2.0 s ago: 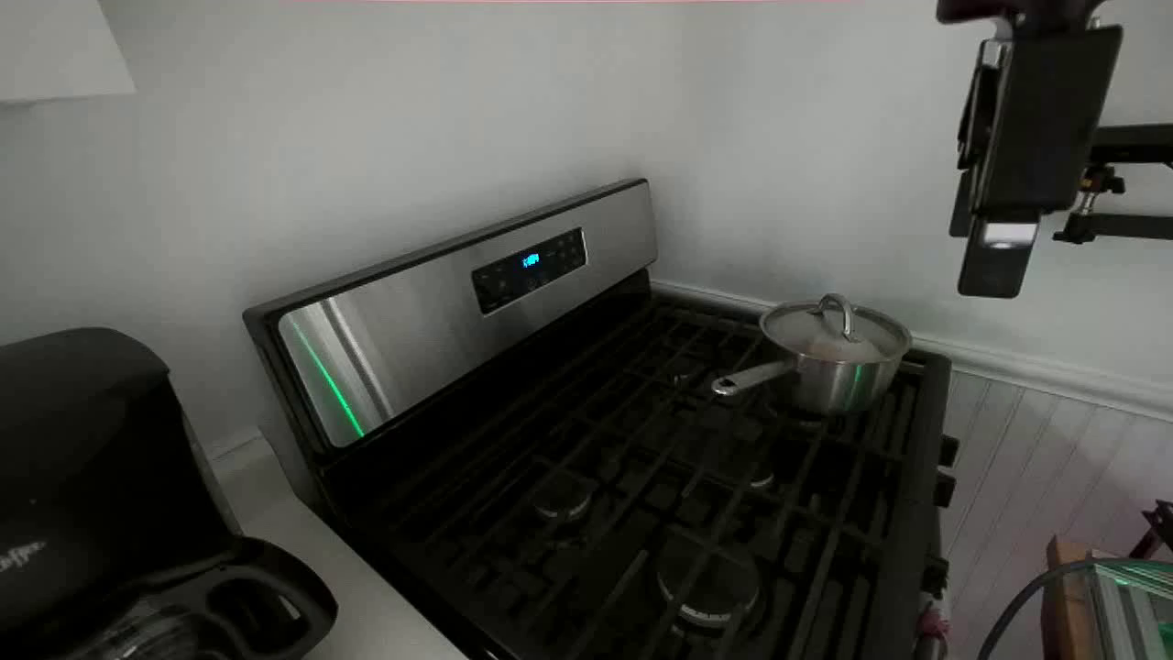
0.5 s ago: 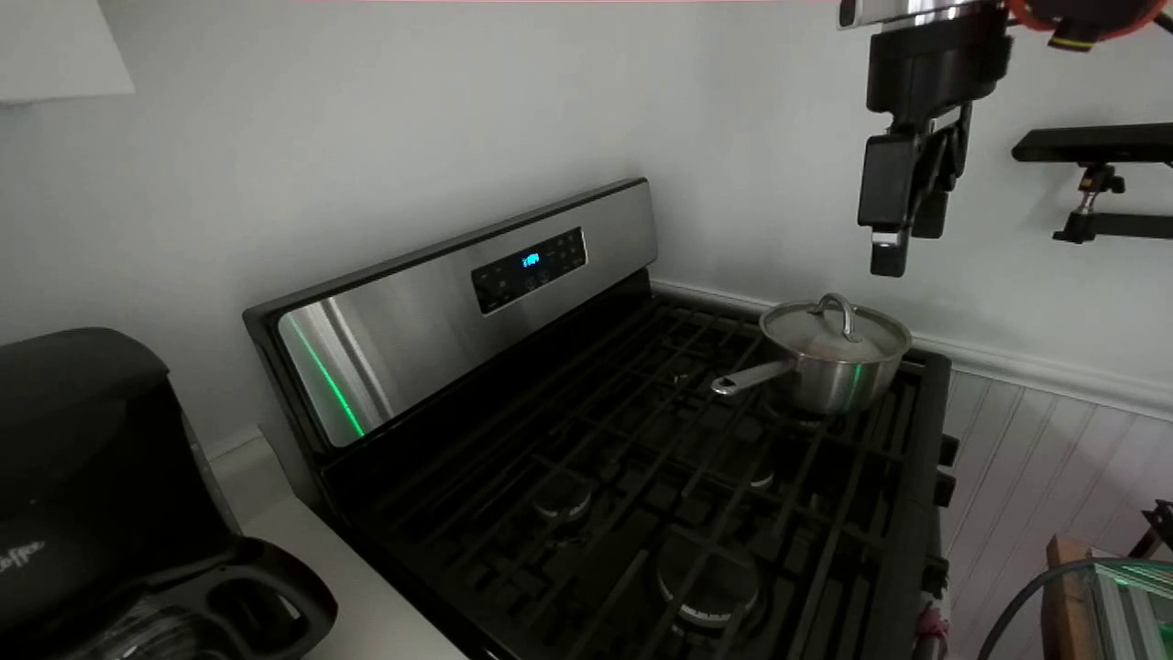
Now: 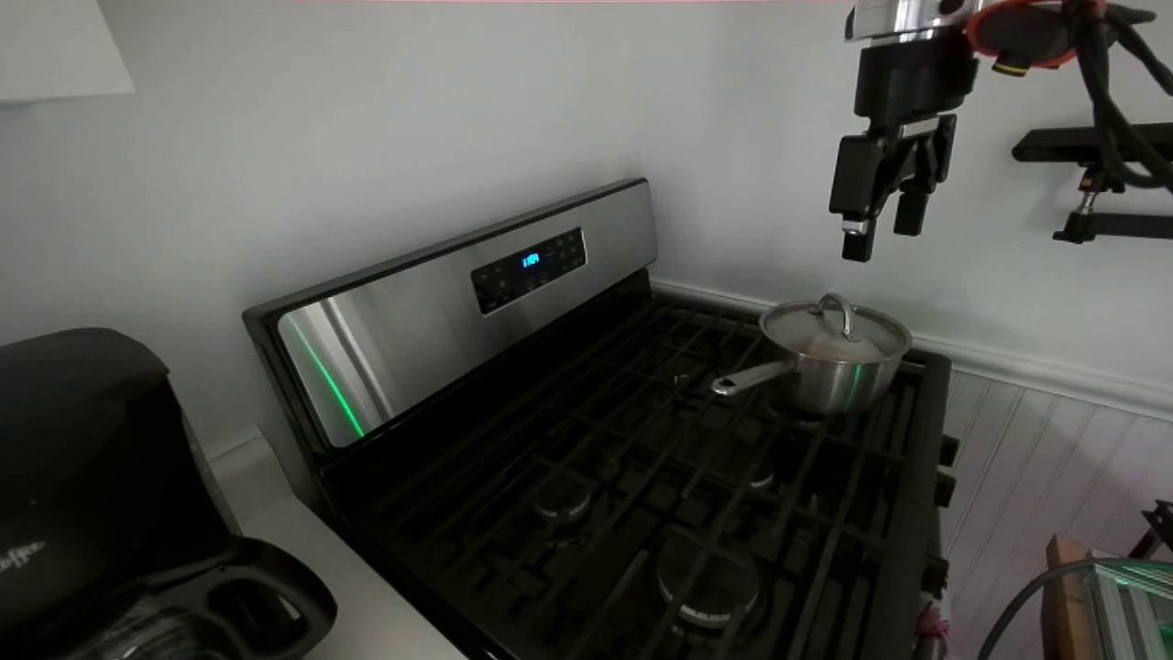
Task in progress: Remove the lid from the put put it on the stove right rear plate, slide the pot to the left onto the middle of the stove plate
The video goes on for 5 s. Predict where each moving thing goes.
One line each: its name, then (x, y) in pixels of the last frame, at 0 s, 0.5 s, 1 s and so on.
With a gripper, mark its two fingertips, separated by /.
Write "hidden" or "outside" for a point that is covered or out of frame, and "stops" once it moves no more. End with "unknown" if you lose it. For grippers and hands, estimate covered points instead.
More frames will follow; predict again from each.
steel pot lid: (836, 328) (836, 328) (836, 328) (836, 328) (836, 328) (835, 327) (833, 324) (831, 320) (812, 299) (779, 262) (750, 254)
gripper: (907, 233)/(859, 258) (917, 254)/(859, 277) (896, 267)/(835, 283) (896, 274)/(834, 288) (879, 295)/(818, 307) (858, 312)/(816, 320) (841, 316)/(831, 318) (839, 316)/(833, 317) (841, 282)/(835, 283) (803, 243)/(796, 244) (761, 234)/(755, 236)

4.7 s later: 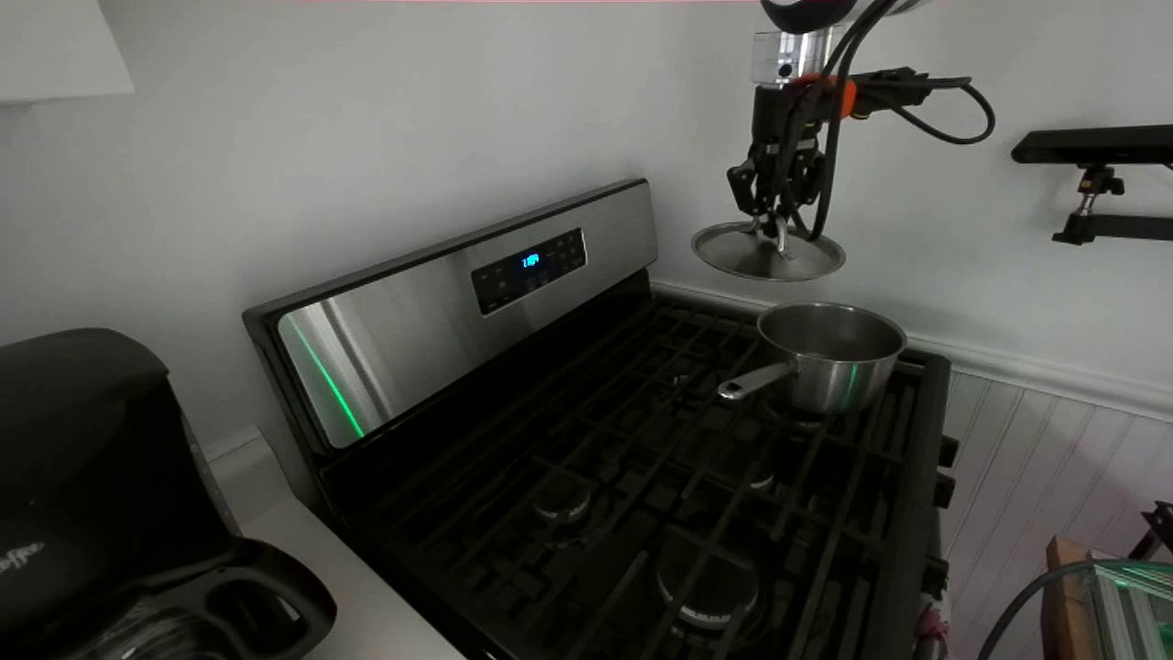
steel pot lid: (768, 249) (740, 257) (713, 264) (691, 277) (680, 300) (668, 323) (662, 340) (664, 346) stops
gripper: (779, 236)/(773, 237) (762, 235)/(756, 236) (739, 249)/(733, 250) (688, 264)/(682, 265) (656, 285)/(651, 285) (664, 317)/(659, 318) (670, 332)/(665, 333) (672, 336)/(667, 337) (675, 336)/(666, 338) (679, 319)/(653, 325) (692, 266)/(640, 269)

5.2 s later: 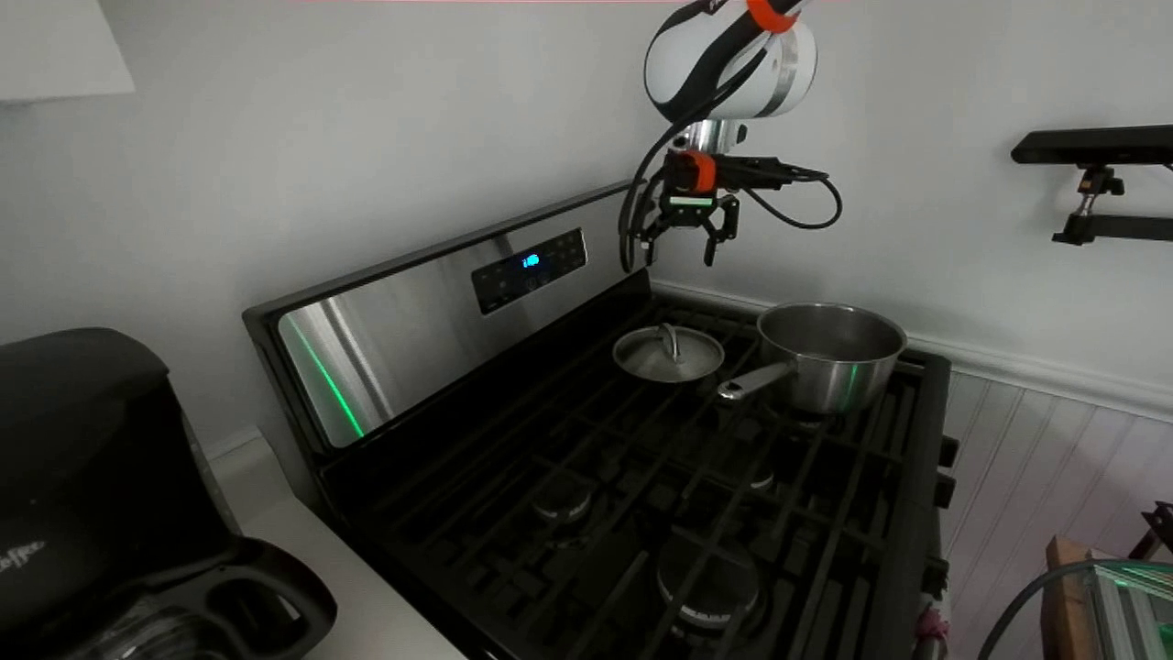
steel saucepan: (825, 359) (825, 359) (825, 359) (825, 359) (825, 359) (825, 359) (821, 360) (812, 365) (800, 372) (789, 378) (778, 391)
gripper: (707, 264)/(652, 264) (726, 267)/(669, 267) (745, 277)/(688, 280) (783, 285)/(728, 294) (811, 316)/(757, 329) (796, 342)/(750, 352) (772, 361)/(755, 365) (763, 364)/(760, 364) (750, 370)/(747, 371) (733, 382)/(730, 383) (717, 398)/(715, 399)

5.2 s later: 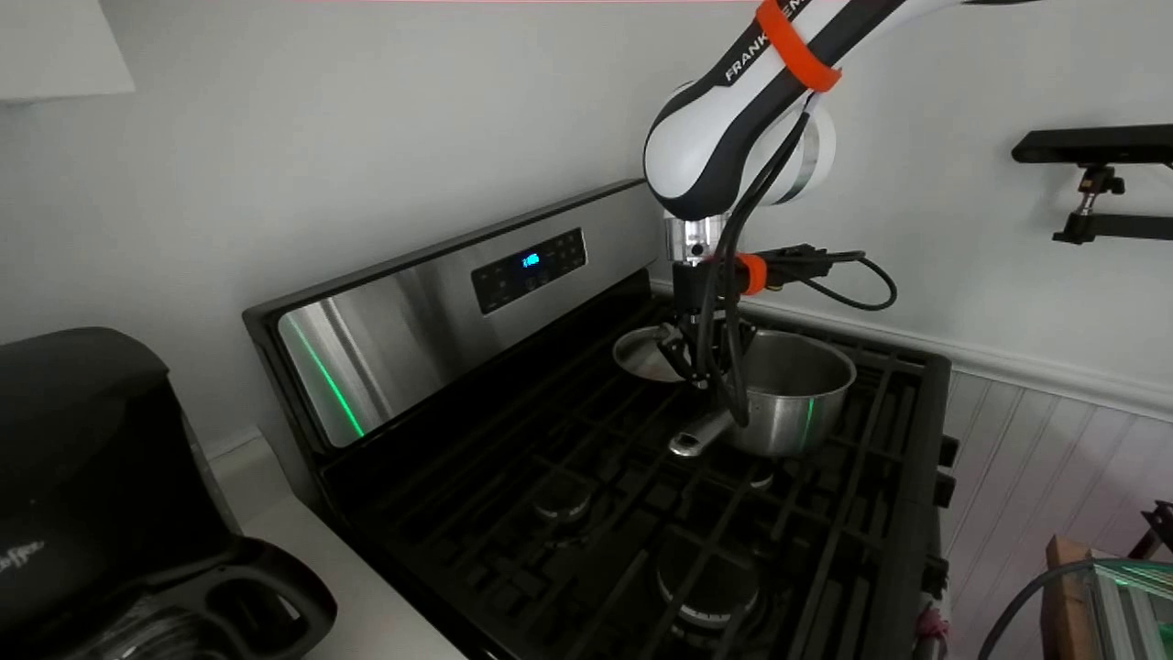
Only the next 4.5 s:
gripper: (715, 403)/(712, 404) (715, 405)/(712, 406) (714, 414)/(711, 415) (706, 422)/(703, 423) (720, 432)/(700, 442) (730, 403)/(680, 424) (744, 328)/(687, 350) (763, 254)/(708, 276) (788, 236)/(731, 257) (796, 238)/(738, 258)

